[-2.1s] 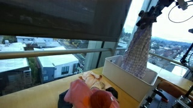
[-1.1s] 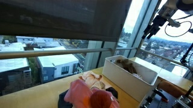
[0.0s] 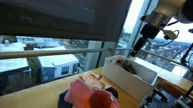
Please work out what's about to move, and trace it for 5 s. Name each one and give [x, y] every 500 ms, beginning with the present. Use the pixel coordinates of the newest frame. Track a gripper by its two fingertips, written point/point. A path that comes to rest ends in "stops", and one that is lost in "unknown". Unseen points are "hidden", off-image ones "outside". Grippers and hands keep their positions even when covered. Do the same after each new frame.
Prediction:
red plush radish with green leaves: [101, 101] [101, 101] [101, 101] [100, 104] [99, 103] [102, 76] [116, 52] [126, 50] [127, 57] [124, 63] [123, 64]
gripper: [135, 53]/[132, 56] [126, 69]/[123, 78] [112, 85]/[110, 100] [103, 96]/outside [101, 101]/[99, 106] [105, 69]/[104, 70] [121, 44]/[120, 44] [132, 45]/[131, 45] [133, 50]/[130, 51] [132, 47]/[127, 48] [123, 49]/[118, 51]

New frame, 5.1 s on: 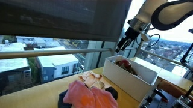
pink garment with orange print: [90, 97] [90, 97] [90, 97] [90, 97] [91, 96] [92, 94] [93, 93] [101, 91] [110, 80] [116, 61] [124, 28]
dark navy garment: [87, 98] [87, 98] [87, 98] [87, 98] [87, 97] [87, 95] [87, 94] [96, 90] [100, 82] [107, 67] [114, 42]
pale peach garment: [93, 81] [93, 81] [93, 81] [93, 81] [93, 80] [93, 79] [92, 78] [101, 76] [108, 68] [111, 60] [114, 44]
cream towel: hidden hidden hidden hidden hidden hidden [85, 104] [92, 102] [98, 99] [103, 92] [100, 93]
gripper: [122, 50]/[117, 52] [114, 64]/[109, 68] [111, 79]/[106, 88] [110, 85]/[105, 94] [105, 88]/[99, 98] [102, 90]/[97, 99] [102, 90]/[99, 94] [110, 86]/[109, 87] [116, 68]/[116, 68] [122, 50]/[122, 50] [130, 18]/[130, 18]

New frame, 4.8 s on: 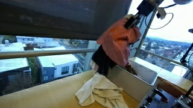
pink garment with orange print: [119, 40] [131, 12] [139, 5] [140, 23] [139, 40] [137, 56] [130, 66] [127, 70] [126, 70] [126, 70] hidden
dark navy garment: [110, 52] [120, 26] [131, 19] [131, 36] [132, 51] [131, 63] [131, 66] [133, 68] [134, 70] stops
pale peach garment: [110, 49] [121, 37] [140, 33] [139, 43] [140, 53] [140, 61] [138, 66] [140, 73] [143, 76] [143, 76] hidden
gripper: [125, 32]/[125, 32] [139, 3]/[139, 3] outside [147, 17]/[147, 17] [144, 33]/[144, 33] [142, 47]/[141, 47] [139, 52]/[136, 53] [138, 42]/[134, 43] [125, 59]/[121, 63] [113, 73]/[109, 80] [111, 89]/[107, 98]

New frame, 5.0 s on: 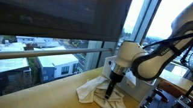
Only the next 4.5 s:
cream towel: [101, 94] [103, 95] [106, 93] [116, 69] [127, 51] [132, 54] [131, 61] [131, 64] stops
gripper: [111, 89]/[107, 98] [112, 96]/[109, 104] [113, 96]/[112, 100] [117, 73]/[117, 73] [129, 49]/[128, 49] [134, 54]/[134, 54] [136, 60]/[134, 60] [137, 53]/[133, 54] [138, 49]/[135, 51] [140, 50]/[137, 51]

